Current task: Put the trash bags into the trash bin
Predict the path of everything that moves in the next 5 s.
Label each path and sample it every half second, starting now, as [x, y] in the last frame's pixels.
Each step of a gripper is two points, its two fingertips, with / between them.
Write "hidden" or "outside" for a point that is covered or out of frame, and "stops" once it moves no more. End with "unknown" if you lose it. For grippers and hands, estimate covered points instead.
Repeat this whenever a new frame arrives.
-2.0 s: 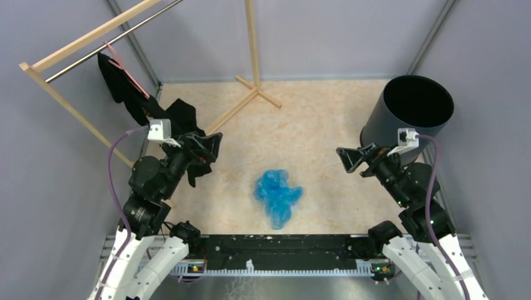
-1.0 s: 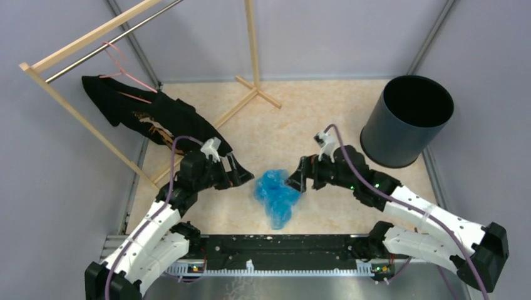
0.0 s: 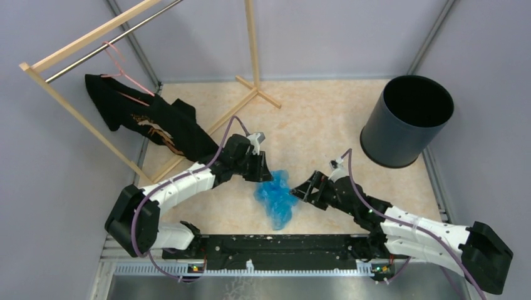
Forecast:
blue plastic trash bag: [277, 196] [275, 196] [277, 170] [276, 184] [283, 190] [292, 189] [296, 190] [284, 189] [283, 191] stops
robot's left gripper: [268, 177]/[272, 178] [271, 177]/[271, 177] [239, 156]/[239, 156] [252, 164]/[252, 164] [274, 168]/[274, 168] [291, 162]/[291, 162] [267, 165]/[267, 165] [238, 188]/[256, 185] [239, 185]/[257, 183] [238, 180]/[253, 179] [241, 184]/[249, 183]
robot's right gripper: [290, 191]/[302, 197] [287, 204]/[288, 204] [322, 174]/[322, 174] [310, 196]/[313, 195] [299, 202]/[302, 198] [312, 180]/[318, 179] [326, 174]/[333, 174] [289, 194]/[294, 194] [272, 211]/[281, 209] [299, 172]/[318, 171] [295, 198]/[302, 197]

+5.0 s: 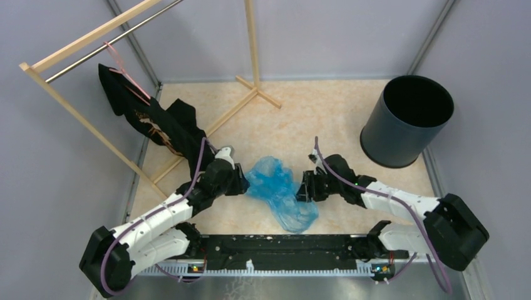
blue plastic trash bag: [282, 193] [290, 144] [290, 178] [284, 160] [282, 169] [289, 176] [299, 175] [299, 177] [288, 183] [276, 188] [273, 186]
robot's left gripper: [242, 184]/[249, 183] [258, 136]/[258, 136] [238, 173]/[238, 173] [232, 161]/[233, 161] [233, 136]/[234, 136] [234, 133]/[235, 133] [228, 156]/[250, 163] [241, 184]/[260, 187] [259, 156]/[276, 167] [266, 165]/[280, 175] [264, 163]/[264, 163]
robot's right gripper: [295, 198]/[301, 198] [308, 133]/[308, 133] [326, 183]/[326, 183] [322, 171]/[322, 171] [323, 150]/[323, 150] [334, 141]/[334, 141] [341, 150]/[341, 150] [325, 155]/[325, 155] [297, 165]/[297, 165] [294, 176]/[295, 176] [297, 176]/[301, 174]

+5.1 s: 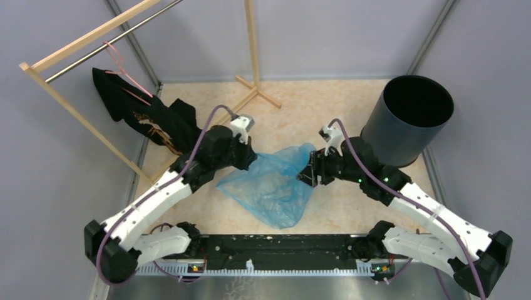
blue plastic trash bag: [272, 186] [261, 179] [263, 180] [264, 181] [261, 181] [257, 181] [270, 178] [279, 180] [279, 180] [279, 178] [286, 173]
robot's left gripper: [257, 156]/[257, 156] [244, 151]/[244, 151] [250, 154]/[250, 154] [258, 150]/[258, 150] [261, 141]/[261, 141] [256, 141]/[256, 141] [264, 131]/[264, 131] [245, 157]/[259, 173] [273, 188]/[280, 195] [291, 177]/[297, 179] [281, 164]/[296, 172]
robot's right gripper: [297, 176]/[308, 171] [295, 184]/[305, 177] [292, 185]/[298, 172] [293, 187]/[296, 171] [283, 195]/[284, 187] [277, 184]/[277, 184] [306, 157]/[306, 157] [307, 162]/[307, 162] [303, 159]/[303, 159] [295, 168]/[295, 168] [311, 163]/[311, 163]

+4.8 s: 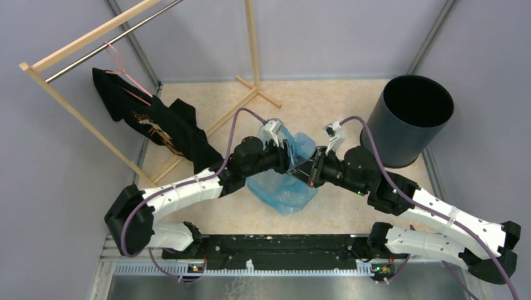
blue plastic trash bag: [283, 172] [290, 174] [290, 175] [294, 171] [302, 106] [301, 76] [295, 131] [286, 153] [267, 149] [257, 152] [257, 159]
robot's left gripper: [299, 159]/[309, 161] [257, 178]/[273, 186] [234, 200]/[253, 200] [247, 188]/[247, 188] [292, 84]/[292, 84] [215, 73]/[215, 73] [244, 174]/[244, 174] [225, 112]/[225, 112] [205, 121]/[205, 121] [226, 133]/[226, 133] [224, 140]/[224, 140]
robot's right gripper: [289, 170]/[289, 170] [326, 160]/[326, 160] [328, 161]/[328, 161] [324, 179]/[324, 179] [333, 98]/[333, 98] [367, 83]/[367, 83] [331, 171]/[331, 171] [338, 131]/[338, 131] [340, 140]/[346, 140] [373, 103]/[405, 109] [376, 111]/[389, 111]

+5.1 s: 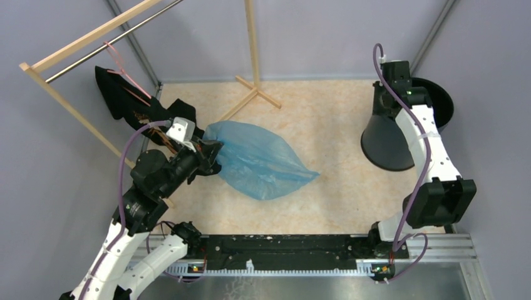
blue plastic trash bag: [256, 160] [256, 160] [256, 159] [256, 161] [256, 166] [253, 166] [248, 162] [258, 150] [343, 100] [389, 94] [382, 122]
dark round trash bin: [407, 123] [360, 147] [353, 150] stops
robot's left gripper: [224, 140]/[224, 140] [225, 136]/[225, 136] [219, 125]/[219, 125] [218, 122]/[218, 122] [221, 117]/[221, 117] [223, 116]/[223, 116] [215, 108]/[215, 108] [197, 104]/[220, 109] [174, 102]/[203, 109] [239, 85]/[258, 93] [302, 73]/[323, 82]
robot's right gripper: [376, 111]/[381, 111] [334, 146]/[334, 145] [315, 152]/[326, 147] [294, 136]/[309, 120] [232, 169]/[248, 148] [237, 173]/[255, 154] [230, 167]/[248, 151] [242, 152]/[242, 152] [364, 84]/[364, 84] [389, 105]/[389, 105] [367, 123]/[367, 123]

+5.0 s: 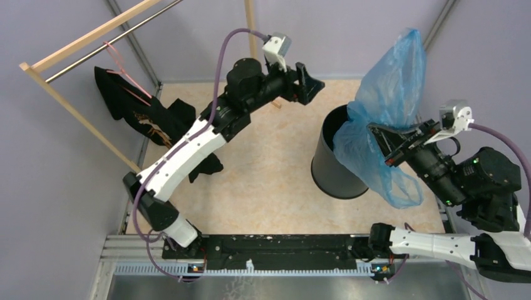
blue plastic trash bag: [382, 122] [371, 123] [367, 135] [366, 146] [342, 138] [331, 123] [311, 122] [305, 123] [303, 128] [294, 135] [293, 134]
dark round trash bin: [353, 150] [353, 150] [353, 150] [343, 148] [307, 146] [298, 148] stops
robot's left gripper: [301, 74]/[323, 83] [335, 66]/[353, 73] [359, 122]/[366, 128] [335, 129]/[342, 132] [297, 142]/[307, 145] [277, 127]/[299, 138] [238, 118]/[265, 131] [271, 128]/[290, 140] [291, 129]/[291, 130] [278, 142]/[278, 142] [278, 141]/[278, 141]
robot's right gripper: [368, 123]/[368, 123] [357, 128]/[357, 128] [362, 127]/[362, 127] [360, 129]/[360, 129] [327, 129]/[327, 129] [321, 102]/[321, 102] [298, 104]/[298, 104] [292, 110]/[292, 110] [286, 113]/[286, 113] [298, 122]/[313, 116] [290, 126]/[296, 123]

